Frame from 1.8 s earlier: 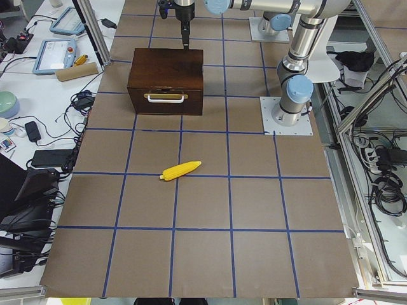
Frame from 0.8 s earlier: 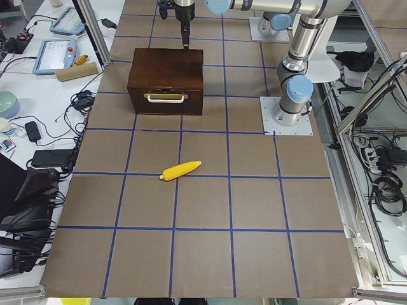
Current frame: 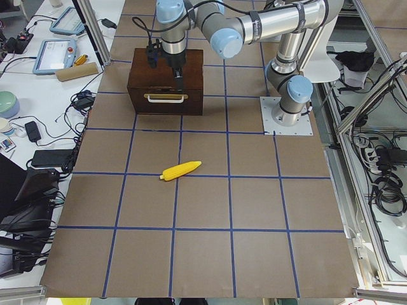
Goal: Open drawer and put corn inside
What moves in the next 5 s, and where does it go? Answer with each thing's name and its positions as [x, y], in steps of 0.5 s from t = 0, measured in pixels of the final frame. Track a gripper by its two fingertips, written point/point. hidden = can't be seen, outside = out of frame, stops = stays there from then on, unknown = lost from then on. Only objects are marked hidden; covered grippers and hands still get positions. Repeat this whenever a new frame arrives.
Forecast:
robot's left gripper: [180, 91]/[177, 75] [176, 116]/[174, 99] [169, 118]/[171, 99] [167, 120]/[169, 101] [166, 117]/[168, 99] [167, 117]/[168, 99] [168, 117]/[169, 100] [169, 118]/[170, 101] [169, 120]/[170, 102] [169, 121]/[170, 103] [170, 125]/[171, 107]

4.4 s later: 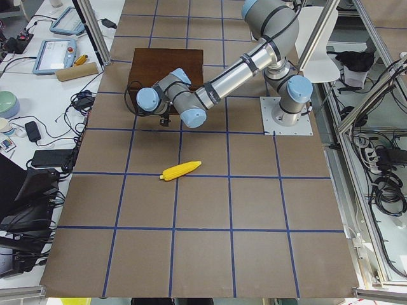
wooden drawer with white handle: [166, 87] [166, 91] [166, 94] [165, 97] [165, 100] [165, 102] [165, 105] stops
robot's left gripper: [169, 120]/[170, 103] [170, 123]/[171, 106] [171, 128]/[171, 110] [172, 132]/[172, 114] [173, 136]/[173, 118] [174, 139]/[174, 121] [175, 142]/[174, 123] [176, 144]/[175, 126] [175, 143]/[174, 124] [174, 139]/[175, 120] [175, 150]/[176, 130]

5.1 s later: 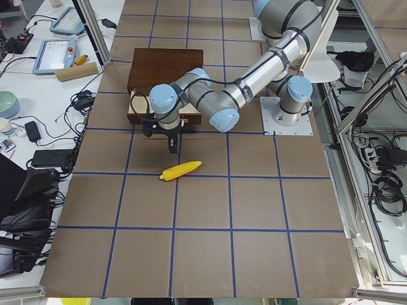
yellow corn cob: [181, 170] [181, 170] [181, 170] [181, 170] [181, 170] [180, 171] [180, 172] [178, 168] [176, 163] [172, 134] [168, 104]
robot's left gripper: [176, 152]/[175, 134] [176, 166]/[175, 147] [174, 174]/[176, 156] [176, 178]/[177, 161] [178, 180]/[179, 163] [177, 181]/[179, 164] [177, 178]/[178, 169] [177, 177]/[178, 169] [173, 170]/[174, 164] [170, 141]/[170, 140] [164, 108]/[164, 107]

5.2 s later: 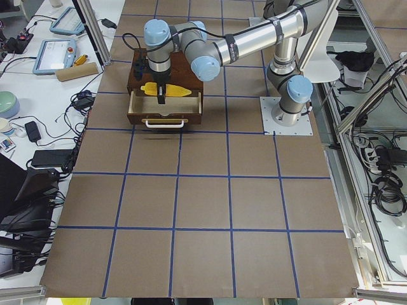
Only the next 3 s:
yellow corn cob: [166, 90] [167, 97] [169, 105] [164, 107] stops
robot's left gripper: [163, 99]/[163, 98] [165, 101]/[165, 100] [165, 105]/[166, 101] [164, 107]/[165, 92] [168, 92]/[170, 76] [182, 71]/[185, 56] [188, 54]/[190, 40]

